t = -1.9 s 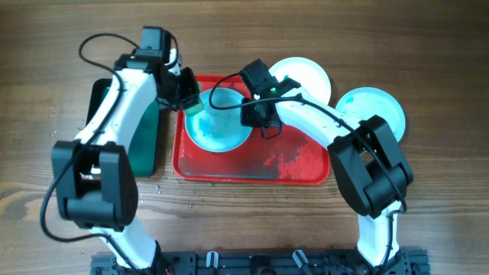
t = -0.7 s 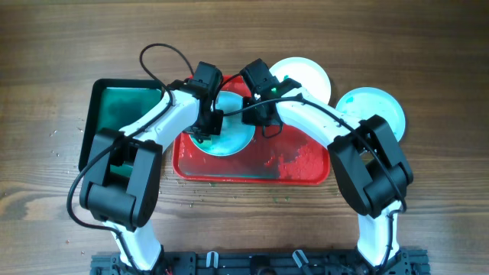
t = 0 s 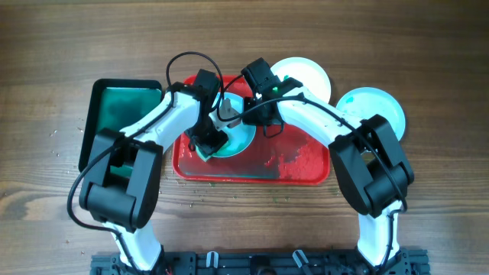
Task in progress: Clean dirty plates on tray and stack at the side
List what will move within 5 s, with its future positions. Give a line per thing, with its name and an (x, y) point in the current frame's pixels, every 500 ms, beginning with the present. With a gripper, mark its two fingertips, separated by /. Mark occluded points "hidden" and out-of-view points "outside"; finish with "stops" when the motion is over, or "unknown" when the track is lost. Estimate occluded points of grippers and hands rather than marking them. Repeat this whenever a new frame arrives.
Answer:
green sponge: (210, 148) (217, 122) (211, 109) (191, 102) (184, 97) (184, 95) (184, 96) (185, 97) stops
light blue plate: (224, 125) (227, 108) (224, 111) (218, 119) (235, 109) (259, 88) (256, 99) (269, 107) (333, 105) (369, 119) (369, 119)
robot's left gripper: (217, 149)/(217, 149) (206, 114)/(206, 114) (198, 96)/(198, 96) (180, 84)/(180, 84) (185, 80)/(185, 80) (181, 81)/(182, 81) (181, 82)/(182, 82) (181, 84)/(182, 84) stops
robot's right gripper: (254, 117)/(254, 117) (258, 112)/(258, 112) (254, 114)/(257, 114) (246, 117)/(246, 117) (274, 105)/(274, 105) (282, 78)/(282, 78) (279, 81)/(279, 81) (291, 93)/(291, 92) (406, 106)/(407, 106) (393, 110)/(405, 119) (325, 88)/(338, 91)

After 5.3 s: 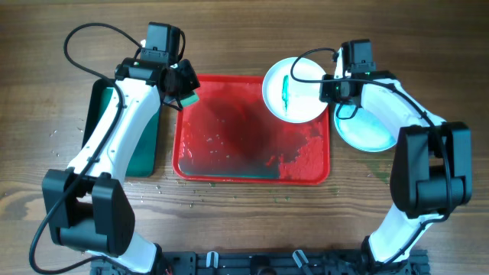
green sponge: (188, 98) (188, 98) (188, 99) (189, 103) (194, 109) (206, 121) (217, 133) (219, 134) (219, 132) (219, 129) (231, 122)
white plate: (296, 89) (283, 96) (255, 113) (237, 128) (234, 127) stops
robot's left gripper: (185, 84)/(185, 84) (185, 85)/(185, 85) (185, 86)/(185, 86) (184, 89)/(185, 89) (199, 105)/(199, 105) (217, 118)/(218, 118) (226, 131)/(226, 131) (208, 122)/(209, 122) (237, 129)/(237, 129) (210, 119)/(210, 119) (233, 113)/(233, 113)
robot's right gripper: (324, 91)/(333, 92) (325, 96)/(325, 96) (280, 118)/(281, 118) (264, 126)/(277, 126) (264, 121)/(265, 121) stops

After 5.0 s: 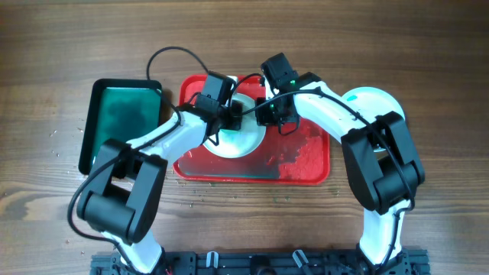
green sponge: (231, 122) (221, 121) (212, 119) (194, 103) (172, 83) (187, 95) (193, 97) (195, 95) stops
white plate: (233, 125) (230, 122) (227, 118) (233, 119) (241, 121) (271, 96) (276, 87) (269, 92) (328, 86) (357, 102) (369, 118)
robot's left gripper: (233, 113)/(233, 113) (224, 112)/(224, 112) (203, 112)/(203, 112) (238, 118)/(238, 118) (173, 75)/(173, 75) (189, 87)/(189, 87) (195, 86)/(195, 86) stops
robot's right gripper: (263, 119)/(263, 119) (258, 117)/(258, 117) (258, 118)/(258, 118) (259, 118)/(259, 119) (275, 122)/(275, 122) (309, 94)/(309, 94) (297, 87)/(297, 87) (294, 89)/(294, 89) (358, 91)/(359, 91) (421, 124)/(421, 124) (385, 119)/(402, 133)

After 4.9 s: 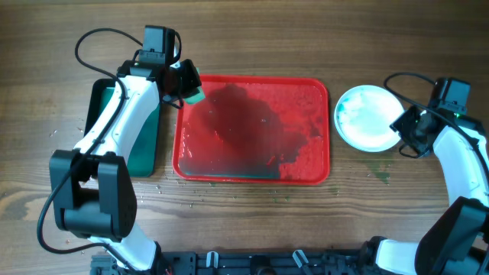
green sponge: (194, 92) (172, 103) (142, 118) (128, 124) stops
robot's left gripper: (193, 83)/(194, 83) (143, 107)/(143, 107) (112, 121)/(131, 105) (85, 92)/(119, 63) (85, 92)/(119, 64) (85, 92)/(119, 64) (85, 92)/(119, 64) (85, 92)/(119, 64) (88, 91)/(122, 64) (114, 140)/(152, 132) (122, 150)/(158, 143)
robot's right gripper: (397, 125)/(412, 138) (337, 91)/(372, 101) (321, 96)/(357, 102) (336, 73)/(378, 77) (377, 97)/(428, 98) (345, 119)/(389, 112) (332, 147)/(371, 136) stops

